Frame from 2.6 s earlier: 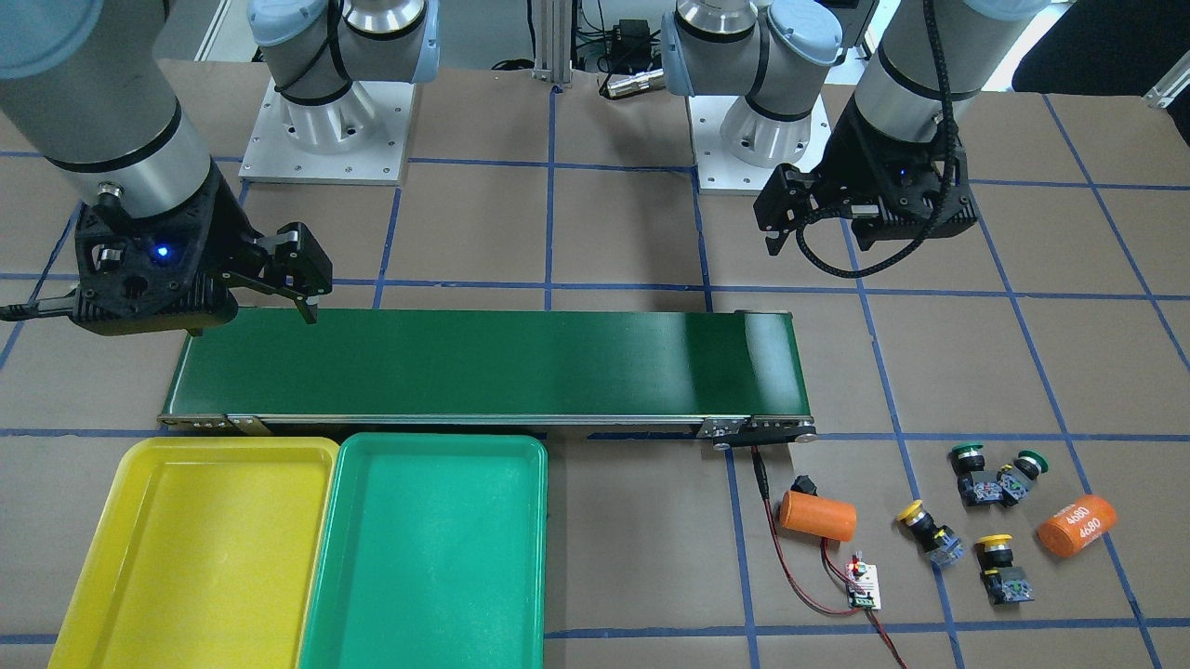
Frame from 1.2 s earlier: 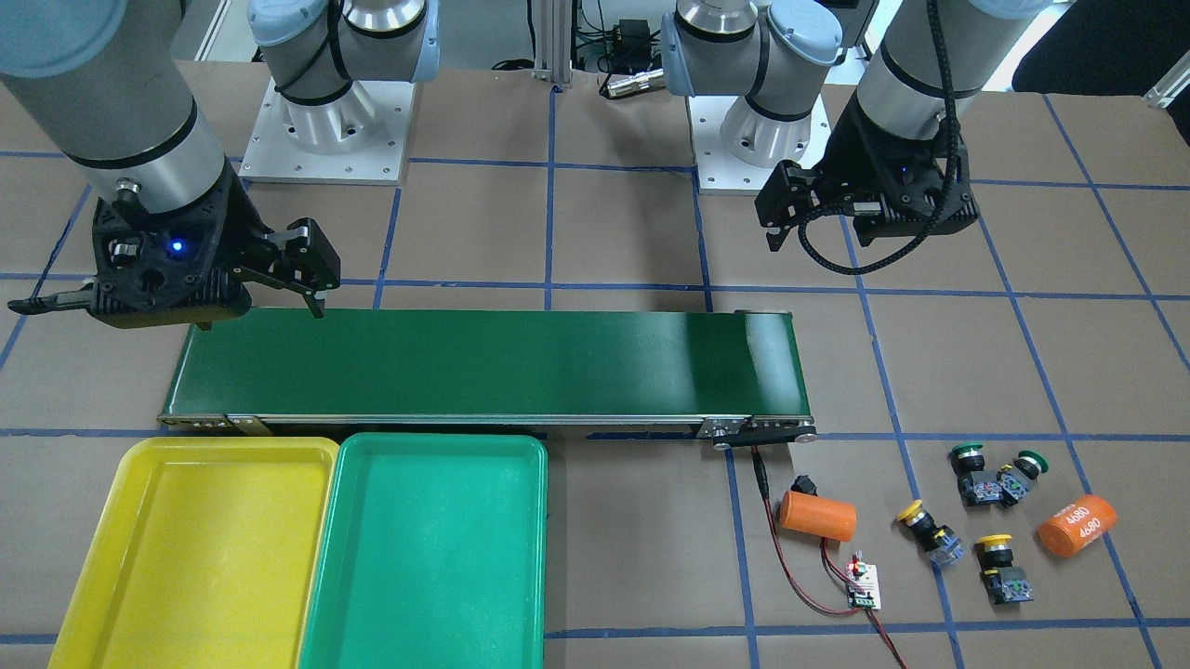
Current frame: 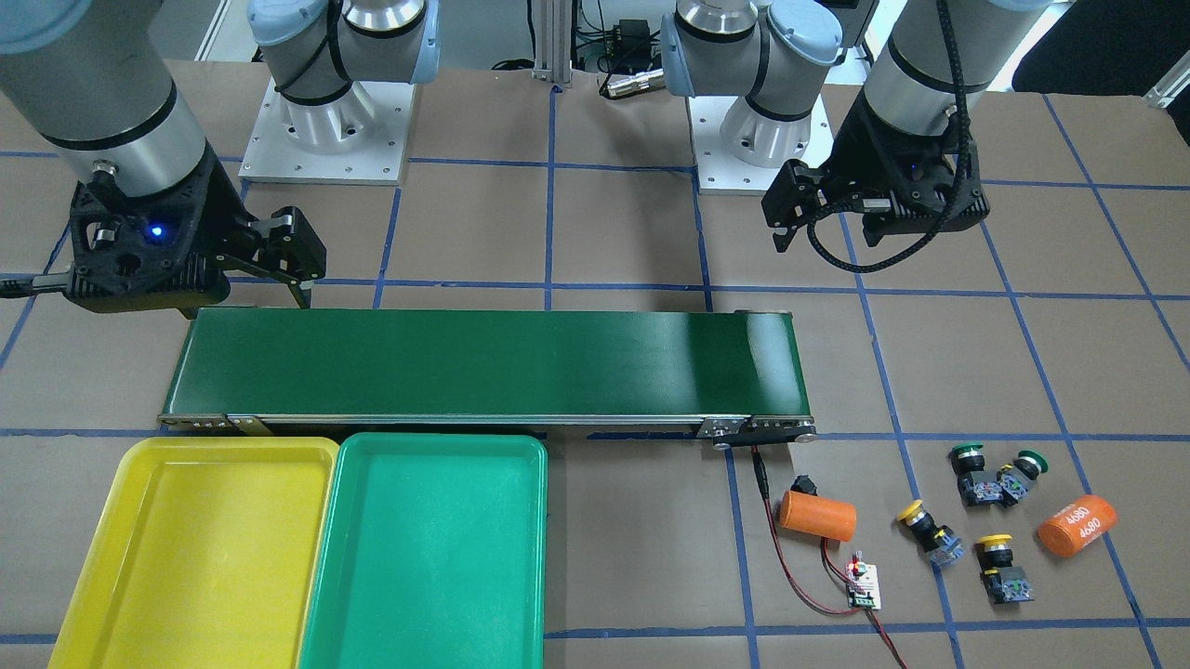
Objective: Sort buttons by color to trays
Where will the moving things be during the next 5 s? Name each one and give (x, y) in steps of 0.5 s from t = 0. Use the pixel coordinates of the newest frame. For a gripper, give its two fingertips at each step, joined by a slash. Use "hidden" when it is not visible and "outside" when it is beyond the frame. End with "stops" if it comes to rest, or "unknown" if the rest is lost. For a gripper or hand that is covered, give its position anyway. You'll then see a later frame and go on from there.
robot's left gripper: (862, 242)/(780, 247) (868, 240)/(786, 246) (938, 276)/(862, 292) (1042, 337)/(982, 366) (1105, 403)/(1055, 437) (1158, 468)/(1105, 502) (1135, 493)/(1083, 524) (1130, 504)/(1077, 534) (1124, 511)/(1072, 539) (1117, 514)/(1066, 542) (1109, 515)/(1058, 542)
robot's right gripper: (303, 299)/(200, 309) (302, 297)/(200, 307) (298, 293)/(193, 303) (296, 275)/(193, 283) (299, 278)/(198, 288) (305, 279)/(205, 290) stops

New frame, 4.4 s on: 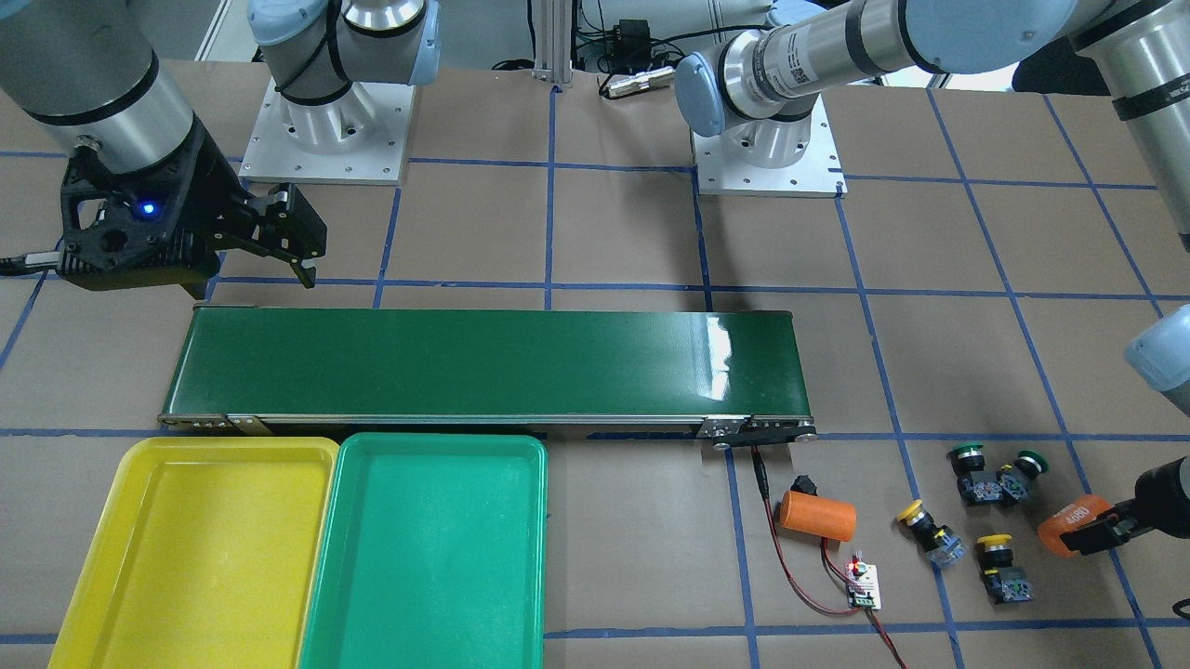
orange cylinder labeled 4680: (1077, 524) (1077, 526) (1078, 528) (1049, 516) (936, 463) (866, 415) (808, 376) (771, 366) (758, 362) (746, 359) (732, 357)
robot's left gripper: (1119, 514)/(1068, 542) (1109, 514)/(1059, 542) (1111, 520)/(1063, 545) (1115, 518)/(1060, 539) (988, 473)/(915, 472) (866, 400)/(800, 390) (823, 369)/(761, 358) (806, 372)/(746, 360) (803, 364)/(737, 351) (818, 367)/(748, 353) (879, 436)/(799, 425)

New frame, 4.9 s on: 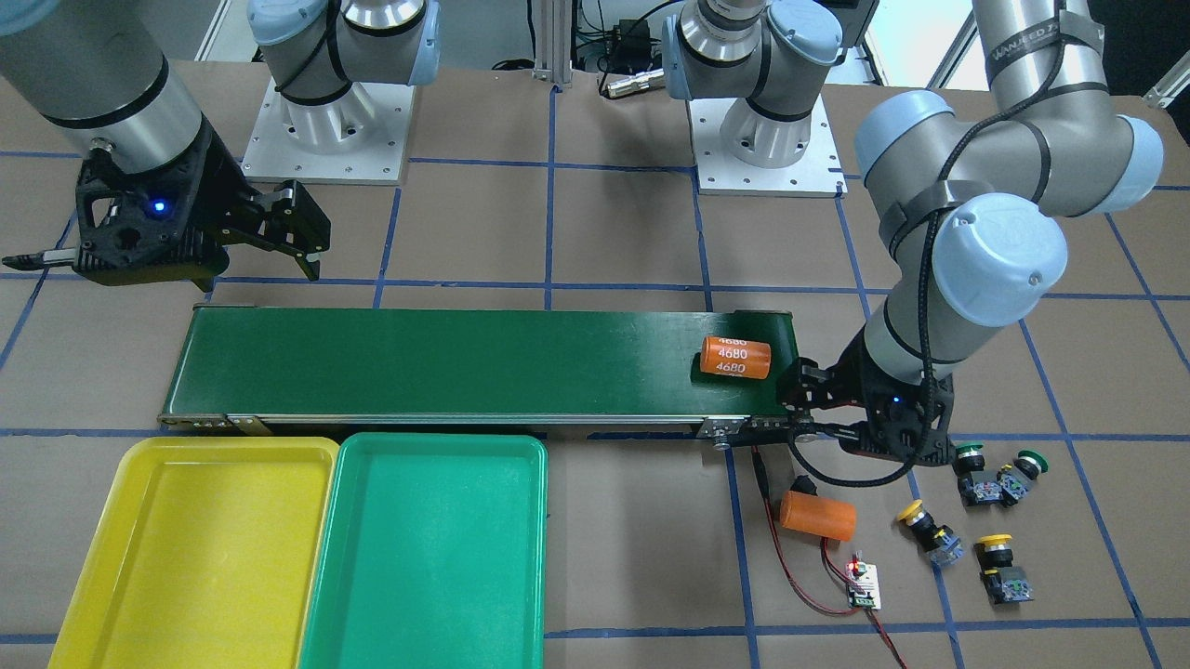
orange cylinder labeled 4680: (734, 357) (719, 357) (704, 357) (688, 357) (672, 357) (658, 357) (645, 357) (632, 357) (615, 357) (598, 357) (582, 357)
plain orange cylinder: (816, 515) (816, 515) (816, 515) (816, 515) (816, 515) (815, 515) (814, 516) (813, 517) (802, 466) (790, 409) (777, 360)
robot's left gripper: (870, 424)/(791, 412) (891, 497)/(811, 489) (873, 553)/(796, 546) (868, 552)/(797, 547) (856, 542)/(786, 536) (850, 536)/(781, 522) (850, 532)/(781, 514) (845, 533)/(782, 517) (859, 515)/(793, 501) (830, 413)/(766, 406) (805, 372)/(745, 365)
robot's right gripper: (312, 272)/(216, 283) (315, 268)/(218, 280) (326, 254)/(232, 265) (349, 292)/(264, 312) (340, 310)/(273, 358) (273, 322)/(224, 381) (221, 332)/(191, 395) (244, 307)/(223, 368) (269, 306)/(255, 366) (294, 313)/(286, 371) (305, 319)/(298, 378)

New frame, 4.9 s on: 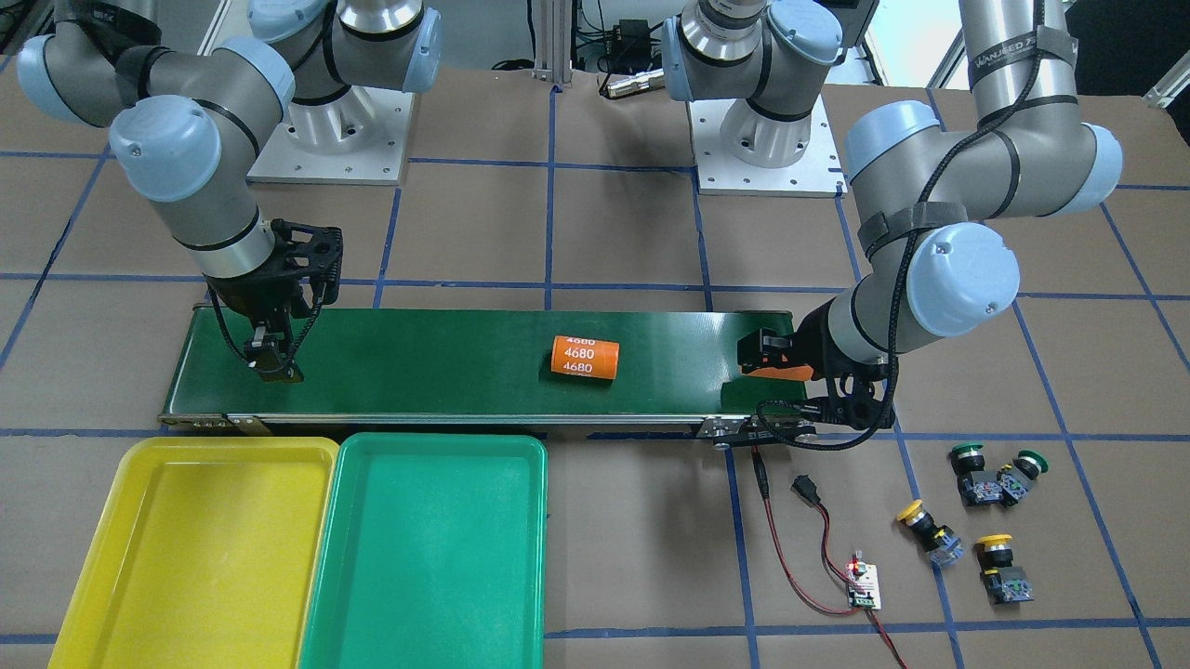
orange cylinder labeled 4680: (584, 357) (569, 357) (555, 357) (539, 357) (524, 357) (508, 357) (491, 357) (475, 357) (460, 357) (445, 357) (428, 357)
plain orange cylinder: (779, 361) (766, 360) (754, 359) (738, 358) (721, 357) (706, 357) (691, 357) (676, 357) (661, 357) (646, 357) (630, 357)
yellow-capped push button: (930, 533) (930, 533) (930, 533) (930, 533) (930, 533) (930, 533) (930, 533) (930, 533) (931, 531) (932, 530) (894, 468)
robot's left gripper: (807, 373)/(747, 367) (795, 368)/(737, 360) (800, 363)/(735, 355) (854, 366)/(782, 358) (964, 405)/(887, 407) (993, 456)/(924, 465) (1000, 507)/(934, 518) (983, 518)/(925, 539) (969, 524)/(915, 549) (945, 535)/(920, 547) (937, 515)/(915, 522)

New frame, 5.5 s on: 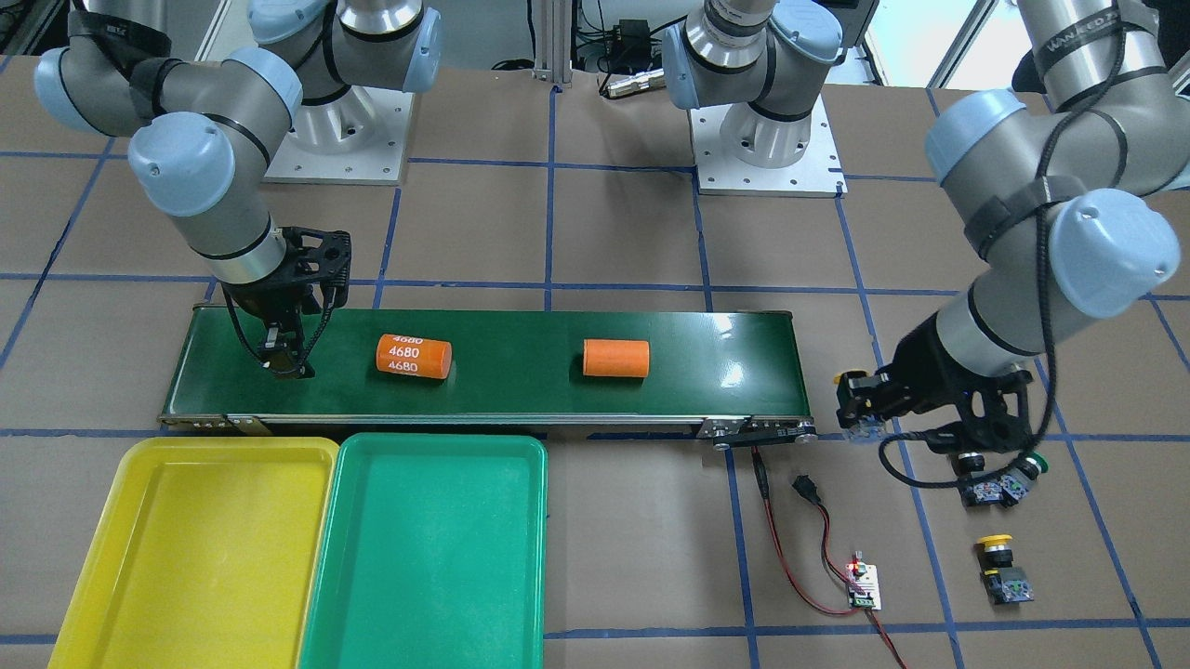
orange cylinder labeled 4680: (413, 357) (398, 355) (381, 355) (365, 355) (349, 355) (333, 355) (317, 353) (305, 352) (291, 348) (275, 343) (258, 342)
plain orange cylinder: (615, 357) (600, 357) (583, 357) (567, 357) (552, 357) (536, 357) (520, 357) (508, 357) (494, 357) (479, 357) (462, 356)
yellow-capped push button: (857, 407) (806, 376) (792, 374) (780, 374) (768, 375) (756, 375) (741, 375) (729, 375) (716, 375) (700, 375) (684, 375)
robot's left gripper: (868, 422)/(844, 423) (808, 372)/(785, 368) (801, 377)/(778, 373) (796, 385)/(774, 381) (813, 380)/(758, 372) (878, 348)/(807, 341) (1010, 375)/(935, 369) (1032, 417)/(959, 411) (1031, 426)/(959, 421) (1029, 426)/(958, 421) (1029, 440)/(959, 436)

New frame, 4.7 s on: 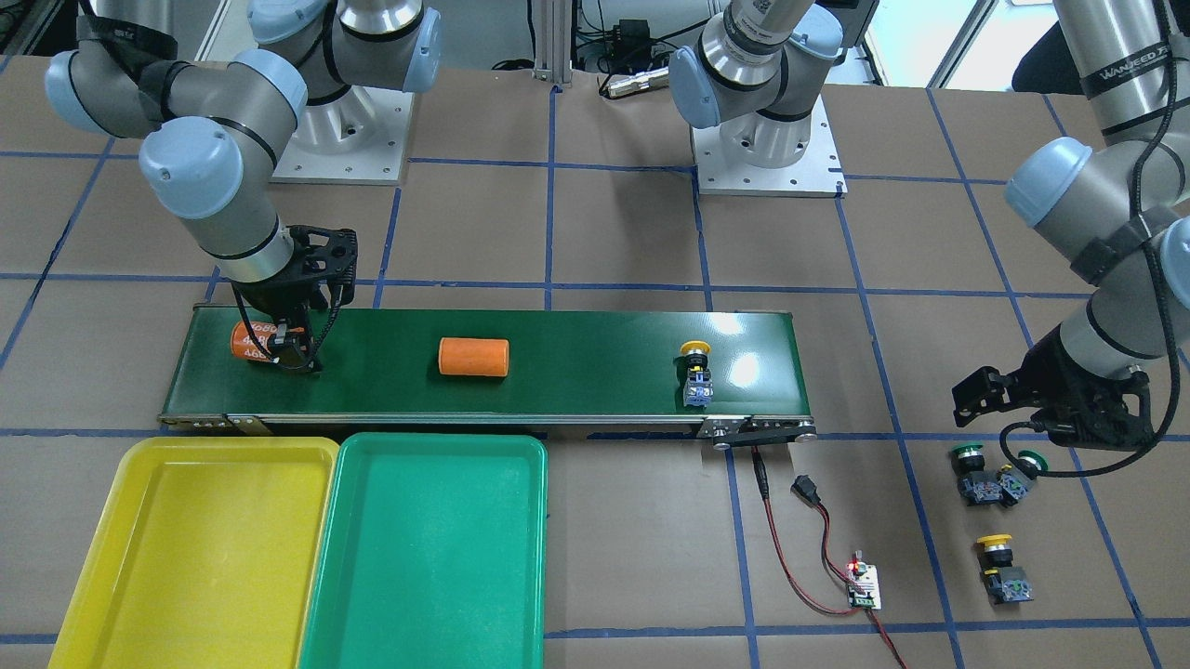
orange cylinder labeled 4680: (270, 342) (253, 342) (237, 342) (221, 342) (204, 340) (181, 338) (154, 336) (138, 333) stops
plain orange cylinder: (474, 357) (457, 356) (440, 355) (425, 355) (416, 354) (418, 350) (425, 346) (427, 345) (423, 347) (415, 348) (404, 350)
yellow-capped push button: (695, 375) (679, 375) (663, 374) (647, 374) (631, 374) (616, 374) (603, 374) (589, 374) (576, 374) (561, 374) (547, 374)
yellow-capped push button: (1002, 569) (1002, 569) (1002, 569) (1002, 569) (1002, 569) (1003, 571) (1004, 574) (986, 550) (943, 489) (889, 435) (825, 390)
robot's left gripper: (1029, 427)/(958, 422) (1032, 450)/(962, 445) (1026, 490)/(958, 485) (1042, 524)/(973, 519) (1043, 558)/(976, 553) (1031, 567)/(967, 563) (1005, 573)/(976, 571) (1000, 570)/(970, 567) (966, 506)/(935, 504) (886, 422)/(857, 419) (818, 380)/(790, 377)
robot's right gripper: (322, 310)/(317, 367) (323, 310)/(317, 367) (325, 308)/(319, 365) (335, 307)/(331, 364) (363, 309)/(360, 364) (384, 310)/(381, 364) (395, 310)/(392, 364) (411, 311)/(407, 364) (417, 312)/(414, 365) (421, 313)/(418, 366) (403, 318)/(402, 372)

